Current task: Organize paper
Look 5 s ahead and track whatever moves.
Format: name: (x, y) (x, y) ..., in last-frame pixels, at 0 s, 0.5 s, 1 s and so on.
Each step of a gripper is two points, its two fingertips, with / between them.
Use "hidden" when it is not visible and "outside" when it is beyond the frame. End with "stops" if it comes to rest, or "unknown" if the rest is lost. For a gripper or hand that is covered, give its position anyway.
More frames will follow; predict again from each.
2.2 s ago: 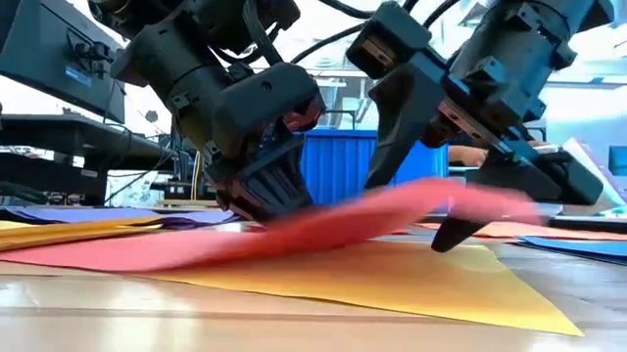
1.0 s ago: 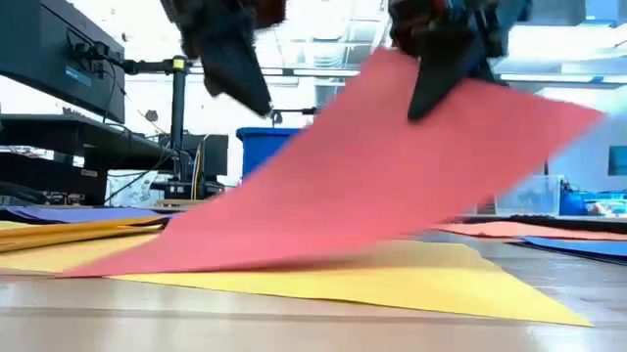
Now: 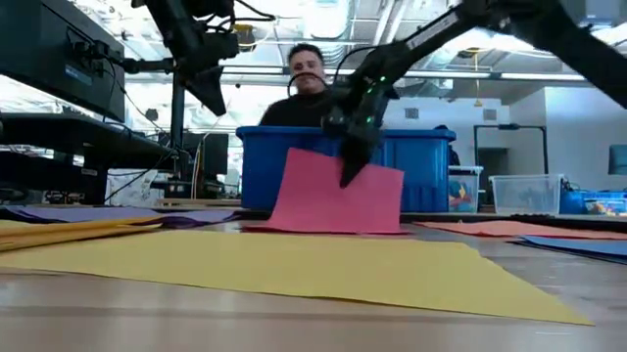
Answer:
pink paper sheet: (335, 194) (325, 198) (327, 200) (329, 207) (329, 227) (329, 227) (330, 227) (332, 227) (333, 227) (336, 227) (339, 228)
left gripper: (219, 116)/(225, 113) (225, 116)/(231, 113) (225, 127)/(231, 124) (225, 127)/(231, 124) (235, 153)/(241, 150) (241, 198)/(246, 196) (247, 226)/(253, 224) (256, 224)/(262, 222) (249, 221)/(255, 219) (250, 226)/(256, 224) (247, 226)/(253, 224)
right gripper: (342, 188)/(346, 184) (331, 194)/(335, 190) (326, 190)/(330, 186) (329, 183)/(335, 180) (345, 162)/(350, 157) (379, 198)/(384, 196) (395, 226)/(400, 224) (393, 223)/(398, 221) (394, 214)/(399, 212) (411, 225)/(416, 223) (419, 225)/(424, 223)

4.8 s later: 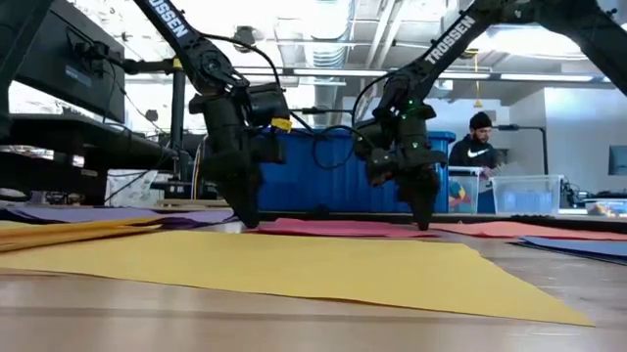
left gripper: (251, 229)/(257, 227) (241, 222)/(247, 220) (235, 206)/(241, 204) (241, 157)/(246, 154) (229, 142)/(235, 138) (229, 146)/(235, 142) (230, 146)/(236, 142) stops
right gripper: (421, 231)/(426, 229) (416, 217)/(421, 215) (407, 205)/(412, 202) (382, 196)/(387, 193) (350, 190)/(355, 188) (341, 188)/(346, 186) (344, 196)/(349, 194) (366, 217)/(372, 216) (370, 233)/(376, 233) (352, 233)/(358, 232) (339, 227)/(345, 225)

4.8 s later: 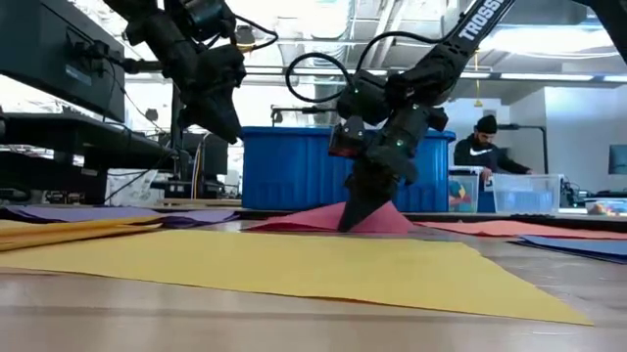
pink paper sheet: (338, 218) (315, 226) (314, 226) (312, 227) stops
yellow paper sheet: (294, 265) (294, 265) (294, 265) (294, 265) (305, 264) (333, 261) (361, 259) (375, 255) (335, 207) (245, 115) (174, 106)
stack of pink paper: (331, 226) (315, 229) (314, 229) (312, 229) (311, 229) (310, 229) (309, 229) (309, 229) hidden (309, 229) (309, 229)
left gripper: (233, 143)/(239, 139) (235, 145)/(242, 141) (229, 180)/(236, 177) (223, 216)/(231, 213) (224, 239)/(232, 235) (236, 241)/(245, 237) (248, 243)/(257, 239) (245, 228)/(254, 224) (205, 161)/(213, 158) (157, 77)/(166, 74) outside
right gripper: (340, 232)/(346, 230) (338, 221)/(344, 219) (375, 220)/(391, 228) (413, 219)/(438, 237) (426, 211)/(459, 235) (405, 193)/(439, 216) (384, 175)/(419, 197) (381, 174)/(406, 187) (376, 139)/(384, 139) (311, 34)/(321, 38) (192, 20)/(202, 22)

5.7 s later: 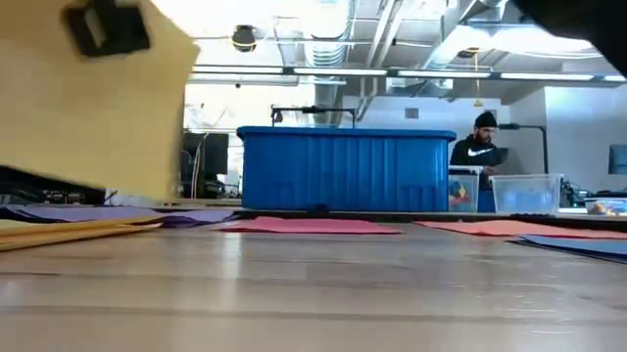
yellow paper sheet: (73, 93) (34, 137) (35, 155) (39, 196) (39, 210) (39, 201) (40, 215) (43, 224) (44, 228) stops
right gripper: (25, 0)/(34, 0) (0, 137)/(0, 142) (0, 152)/(0, 157) (0, 171)/(0, 186) (0, 153)/(0, 192) (0, 110)/(0, 161) (0, 140)/(12, 190) (0, 173)/(43, 225) outside outside outside

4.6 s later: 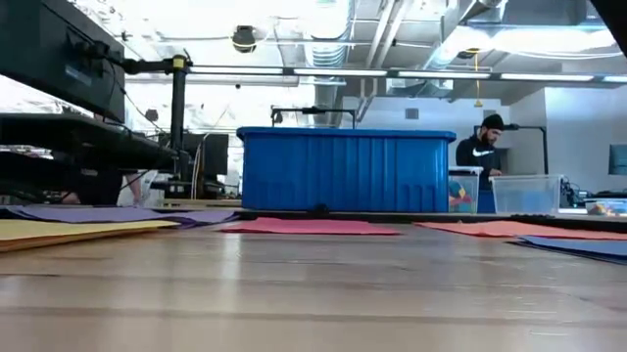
left gripper: outside (137, 36)/(143, 31) (154, 30)/(160, 25) (155, 41)/(160, 36) (150, 55)/(156, 50) (152, 56)/(157, 51) (146, 62)/(150, 57) (141, 68)/(143, 62) (137, 72)/(139, 66) stops
right gripper: outside outside outside (463, 64)/(466, 67) (483, 96)/(486, 100) (482, 103)/(485, 107) stops

